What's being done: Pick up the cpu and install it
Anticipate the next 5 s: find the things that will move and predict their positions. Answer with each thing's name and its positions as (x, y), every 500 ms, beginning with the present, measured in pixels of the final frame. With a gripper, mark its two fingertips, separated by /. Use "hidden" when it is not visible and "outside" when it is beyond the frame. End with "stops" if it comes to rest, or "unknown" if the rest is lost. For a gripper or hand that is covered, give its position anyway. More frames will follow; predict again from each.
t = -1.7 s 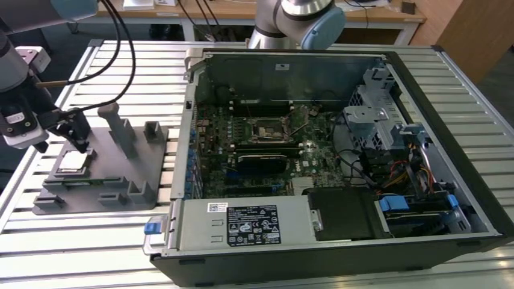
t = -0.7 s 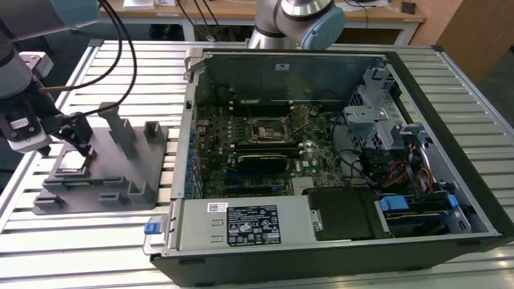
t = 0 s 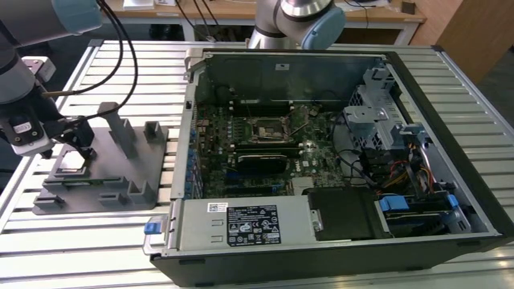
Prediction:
gripper: (92, 168)/(58, 169) (93, 169)/(59, 170) (93, 170)/(60, 171) (94, 171)/(61, 172) (93, 172)/(64, 173) stops

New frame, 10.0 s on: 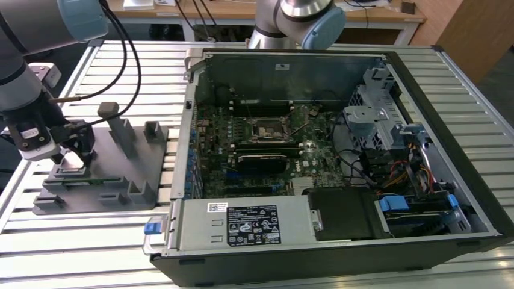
silver square CPU: (73, 161) (73, 161) (72, 161) (72, 160) (70, 158) (65, 153) (59, 147) (52, 140) (48, 135) (43, 130) (38, 124)
gripper: (92, 172)/(67, 173) (92, 173)/(67, 174) (92, 173)/(67, 174) (91, 173)/(69, 174) (89, 171)/(67, 172) (85, 166)/(63, 167) (80, 160)/(57, 161) (75, 154)/(51, 155) (71, 149)/(46, 149) (67, 145)/(42, 145) (63, 140)/(38, 140)

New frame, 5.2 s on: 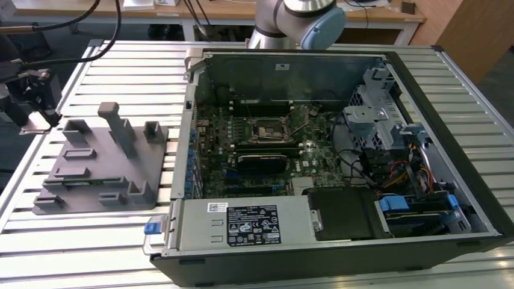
silver square CPU: (35, 122) (27, 114) (18, 104) (9, 93) (3, 85) (2, 81) (3, 81) (12, 81) (23, 81) (37, 82) (52, 82)
gripper: (61, 137)/(35, 138) (55, 129)/(28, 130) (48, 120)/(20, 121) (40, 111)/(10, 111) (33, 103)/(3, 103) (33, 102)/(2, 102) (35, 102)/(4, 102) (45, 102)/(14, 102) (54, 101)/(24, 102) (66, 101)/(36, 102) (84, 101)/(54, 101)

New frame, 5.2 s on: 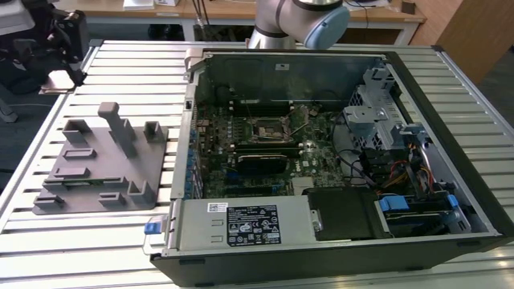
silver square CPU: (59, 82) (72, 82) (84, 82) (96, 82) (107, 82) (119, 82) (131, 82) (143, 82) (156, 82) (167, 83) (177, 83)
gripper: (88, 100)/(59, 101) (100, 100)/(71, 101) (111, 100)/(82, 100) (122, 100)/(93, 100) (133, 99)/(104, 100) (143, 99)/(115, 100) (154, 99)/(126, 99) (165, 99)/(137, 99) (176, 98)/(148, 99) (186, 98)/(159, 99) (197, 98)/(169, 98)

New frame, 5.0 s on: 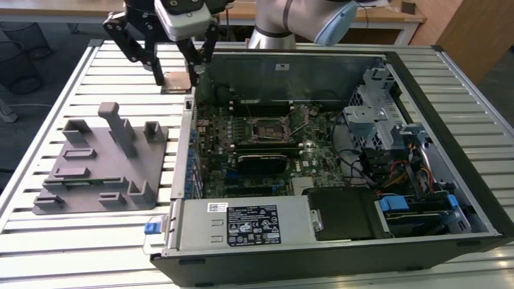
silver square CPU: (177, 83) (189, 82) (201, 81) (214, 79) (227, 77) (240, 75) (247, 72) (254, 69) (259, 67) (262, 66) (266, 65)
gripper: (197, 98)/(169, 98) (208, 98)/(181, 98) (219, 96)/(193, 96) (231, 93)/(205, 93) (242, 90)/(217, 91) (253, 88)/(228, 88) (262, 86)/(237, 86) (267, 81)/(242, 82) (269, 78)/(245, 78) (272, 77)/(248, 77) (278, 77)/(254, 77)

